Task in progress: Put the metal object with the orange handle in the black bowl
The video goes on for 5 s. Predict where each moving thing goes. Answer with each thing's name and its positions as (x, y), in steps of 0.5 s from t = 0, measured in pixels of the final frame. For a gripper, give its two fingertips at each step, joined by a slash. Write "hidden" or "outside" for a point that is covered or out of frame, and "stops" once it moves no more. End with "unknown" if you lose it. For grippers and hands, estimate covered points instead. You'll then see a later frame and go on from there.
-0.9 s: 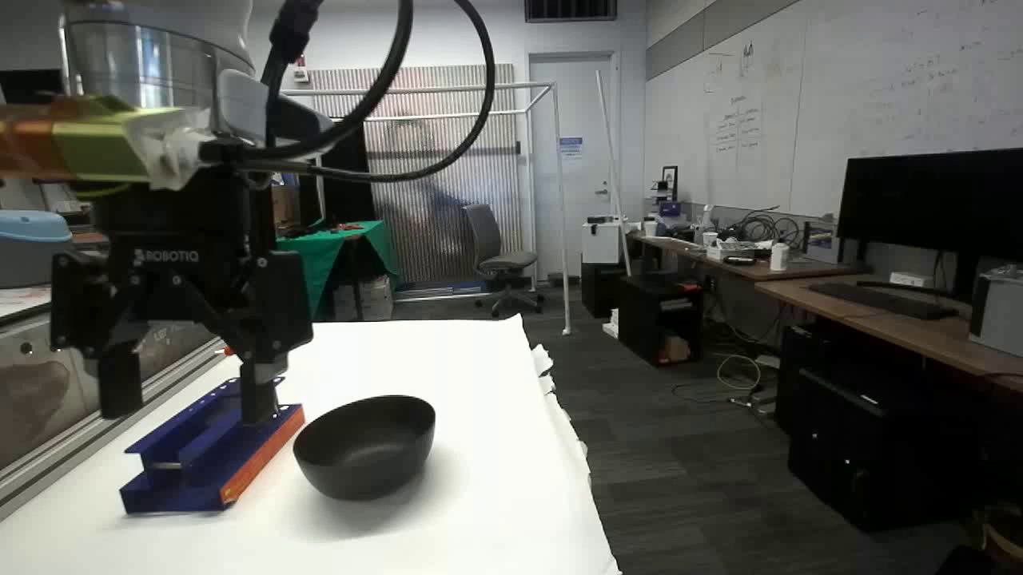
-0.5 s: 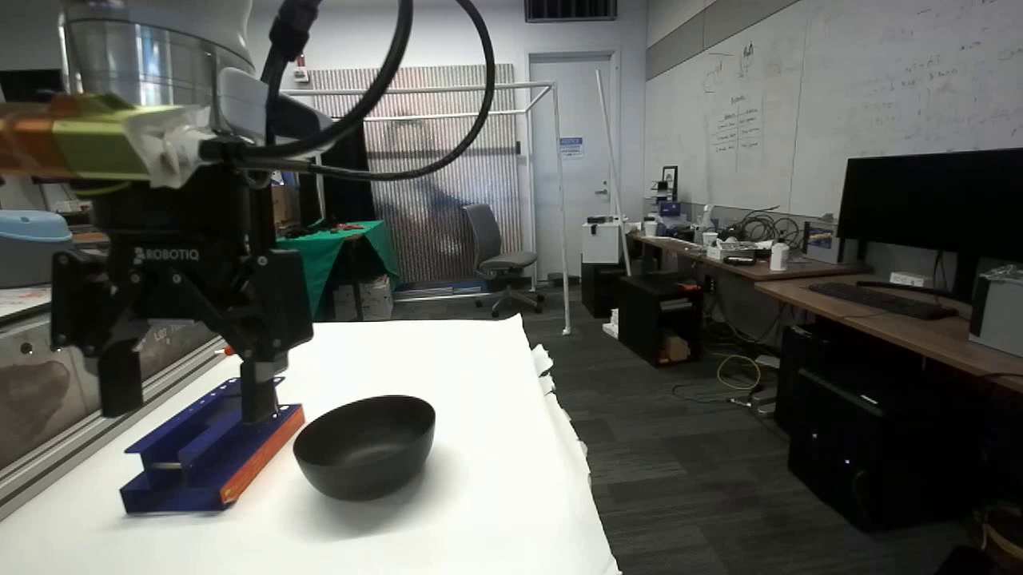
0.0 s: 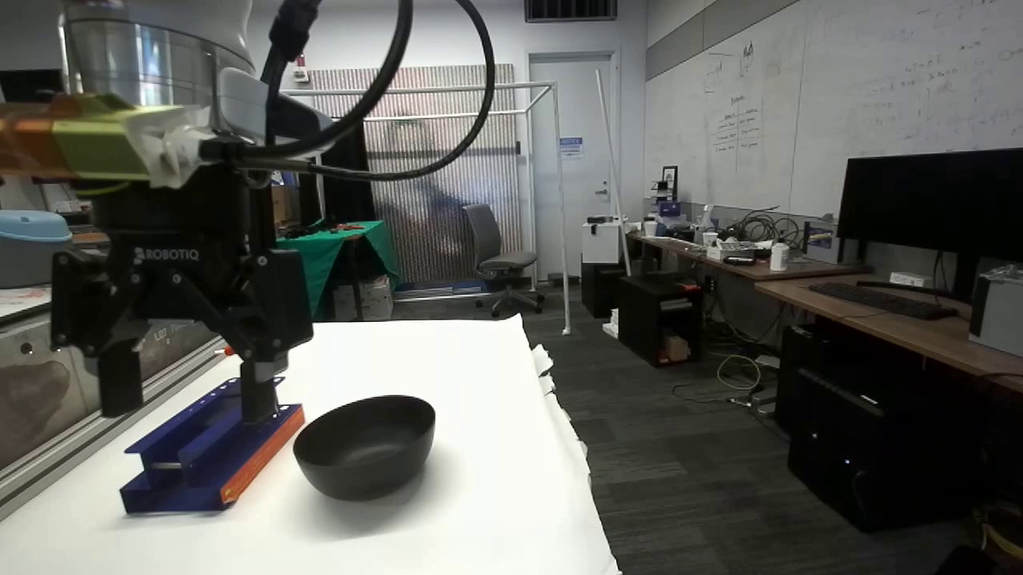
gripper: (255, 417)/(130, 413) (255, 417)/(130, 413) (255, 417)/(130, 413) (255, 418)/(129, 414) (241, 386)/(131, 390) (234, 349)/(148, 353) (258, 352)/(185, 364) (251, 355)/(181, 375) (252, 353)/(184, 372) (258, 314)/(191, 332) (275, 328)/(211, 351)

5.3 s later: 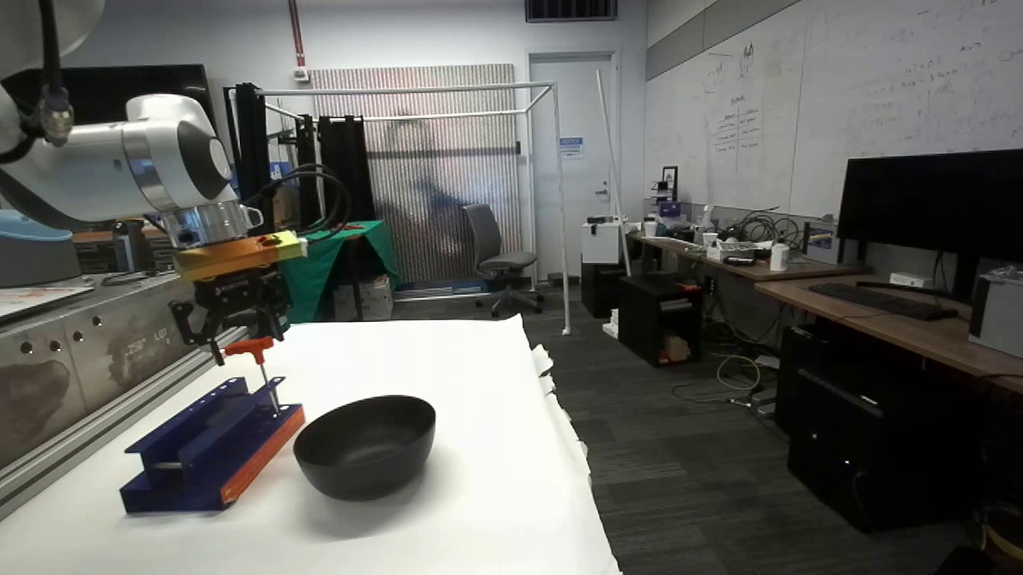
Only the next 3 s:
orange-handled metal hex key: (257, 366) (263, 366) (281, 334) (302, 295) (317, 293) (321, 348) (326, 403)
gripper: (279, 338)/(222, 361) (273, 354)/(252, 364) (271, 337)/(259, 343) (277, 263)/(265, 269) (338, 287)/(325, 295) (332, 380)/(317, 388) (339, 399)/(321, 409)

